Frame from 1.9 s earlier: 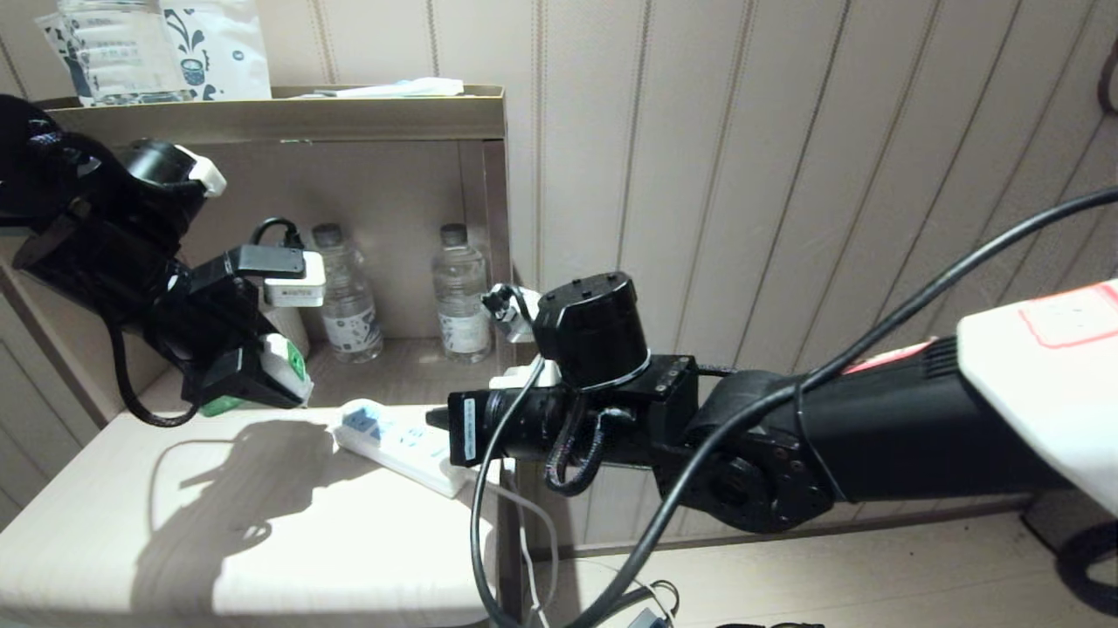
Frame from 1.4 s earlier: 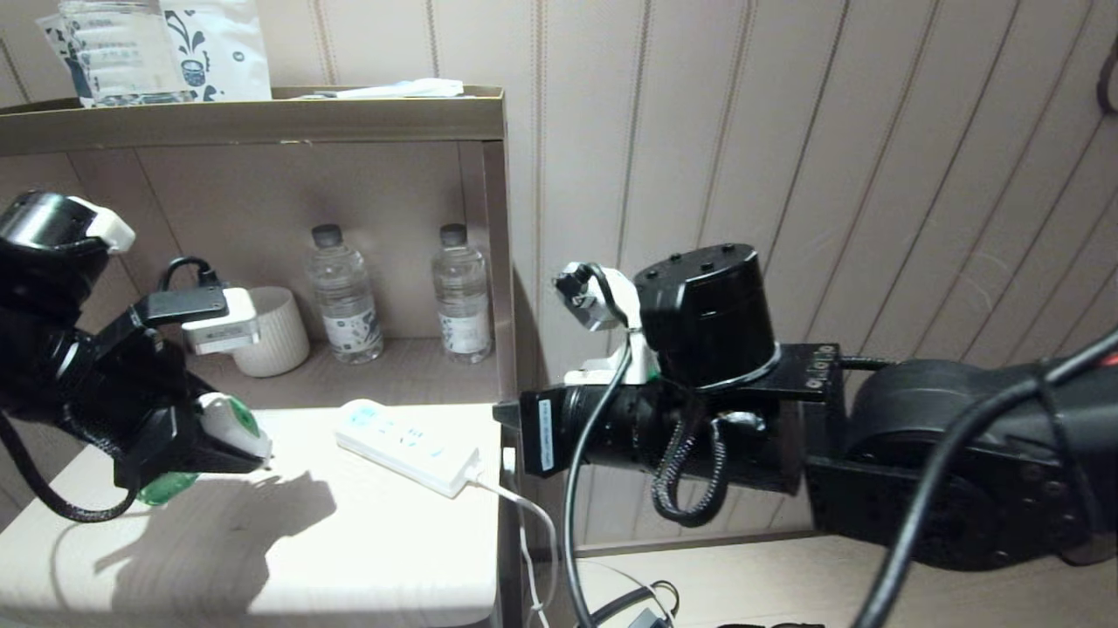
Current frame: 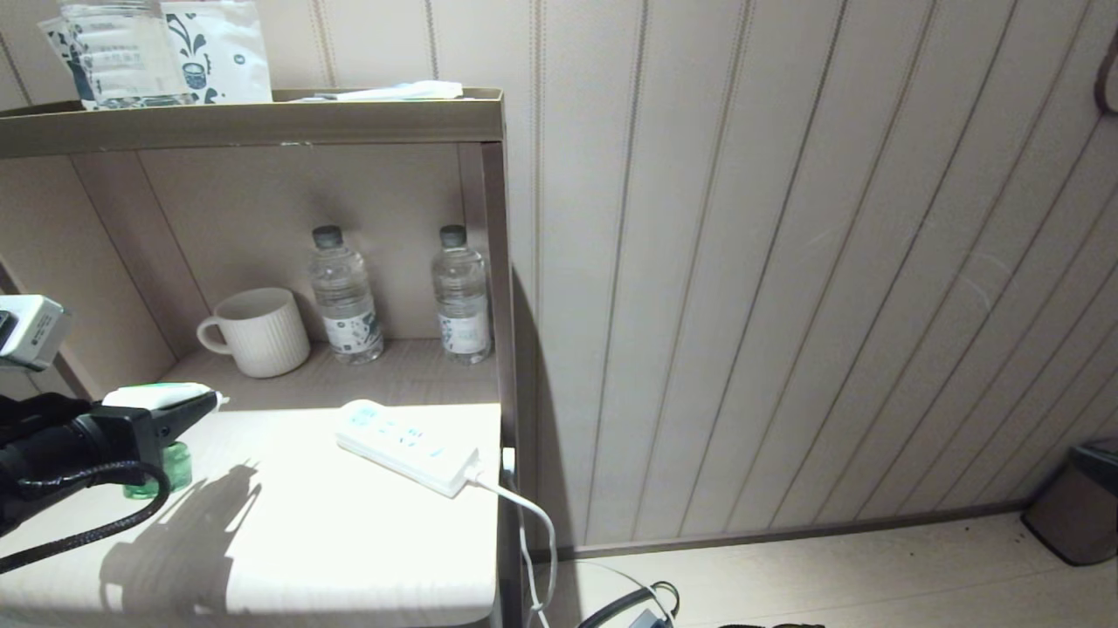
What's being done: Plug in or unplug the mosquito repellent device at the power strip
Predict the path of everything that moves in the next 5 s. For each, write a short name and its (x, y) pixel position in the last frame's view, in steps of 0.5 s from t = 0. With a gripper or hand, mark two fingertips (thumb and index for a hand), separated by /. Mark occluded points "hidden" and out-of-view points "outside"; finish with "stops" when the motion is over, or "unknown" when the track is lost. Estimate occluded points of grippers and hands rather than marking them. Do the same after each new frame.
green and white mosquito repellent device: (159, 433) (154, 442) (162, 448) (165, 455) (168, 462) (167, 458) (180, 422) (201, 421) (220, 419) (228, 410) (232, 412)
robot's left gripper: (162, 396)/(215, 398) (156, 403)/(209, 404) (168, 408)/(219, 411) (172, 416)/(223, 419) (173, 422)/(224, 425) (170, 416)/(222, 422) (178, 387)/(230, 391) (181, 377)/(231, 372) (206, 394)/(253, 386) (216, 395)/(261, 385) (219, 395)/(266, 390)
robot's right gripper: (1046, 469)/(1050, 468) outside outside stops

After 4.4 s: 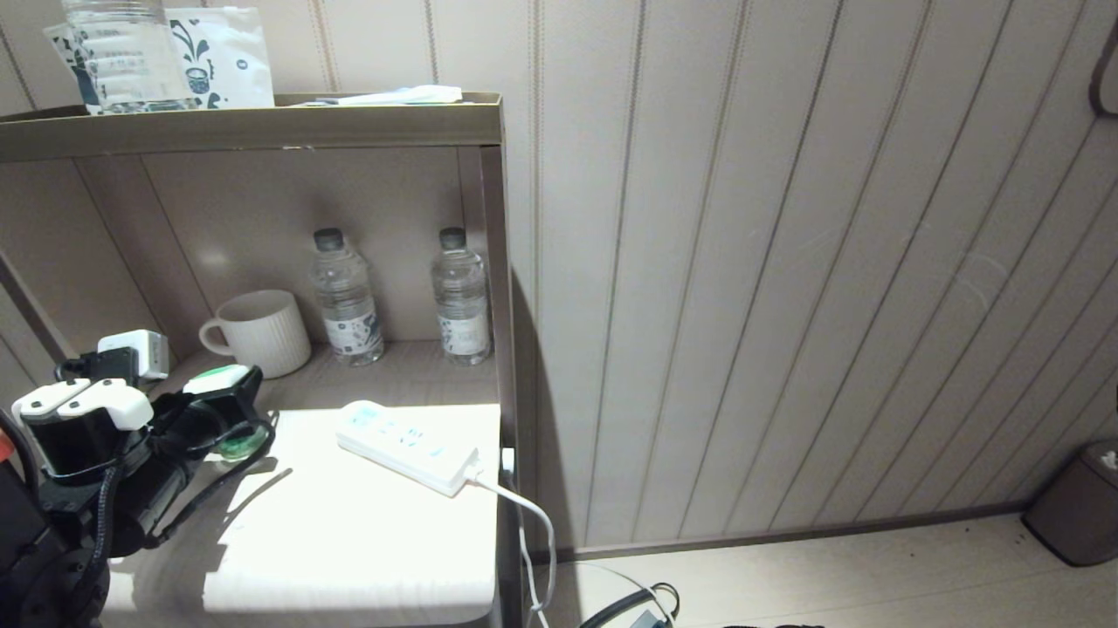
robot's left gripper: (214, 394)/(259, 383) (218, 396)/(266, 390) (217, 399)/(272, 393) (191, 384)/(272, 373) (138, 383)/(242, 372) (32, 404)/(113, 398) outside outside outside outside outside

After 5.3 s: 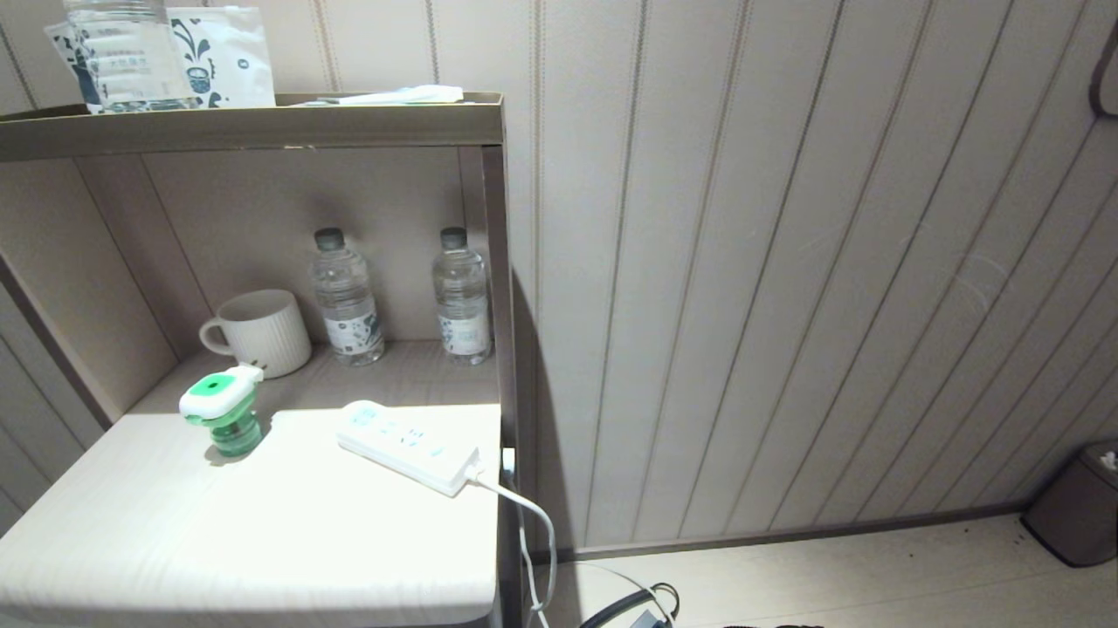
green and white mosquito repellent device: (224, 408) (224, 408) (224, 408) (224, 408) hidden hidden (94, 387) (66, 373) (105, 389) (124, 410) (159, 427)
white power strip: (407, 448) (407, 448) (407, 448) (407, 448) (382, 448) (287, 446) (192, 444) (155, 452) (236, 462) (305, 473) (312, 476)
hand on the left: outside outside outside outside outside outside (100, 398)/(101, 347) (69, 386)/(74, 331) (106, 400)/(121, 345) (121, 424)/(143, 364) (147, 448)/(179, 380)
hand on the right: outside outside outside outside (417, 422)/(454, 441) (299, 430)/(342, 447) (180, 437)/(230, 453) (127, 451)/(180, 459) (204, 464)/(258, 470) (274, 482)/(327, 489) (282, 487)/(335, 493)

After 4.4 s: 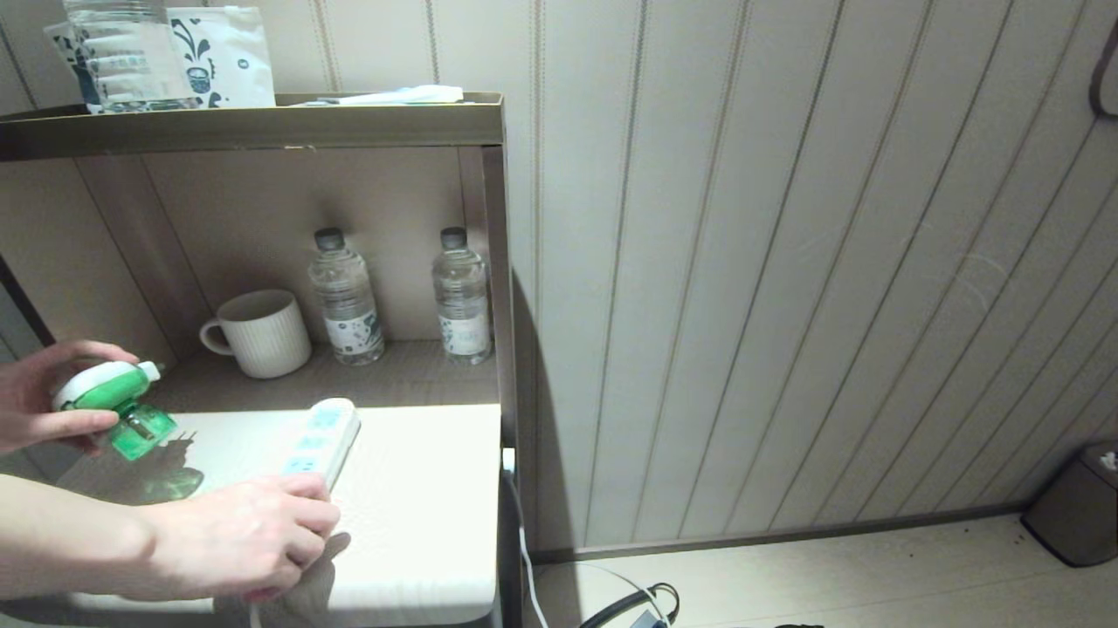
green and white mosquito repellent device: (117, 406) (152, 423) (188, 440) (203, 459) (190, 471) stops
hand on the left: (115, 419)/(136, 361) (142, 444)/(172, 377) (169, 468)/(208, 392) (169, 487)/(212, 402) (140, 490)/(177, 412) (146, 490)/(186, 428) (110, 491)/(146, 429) (59, 495)/(72, 443) outside outside outside
hand on the right: (272, 481)/(325, 488) (280, 486)/(333, 492) (288, 491)/(342, 496) (284, 478)/(337, 480) (239, 443)/(290, 446) (193, 435)/(240, 453) (189, 436)/(234, 467) outside (38, 424)/(84, 406) outside outside

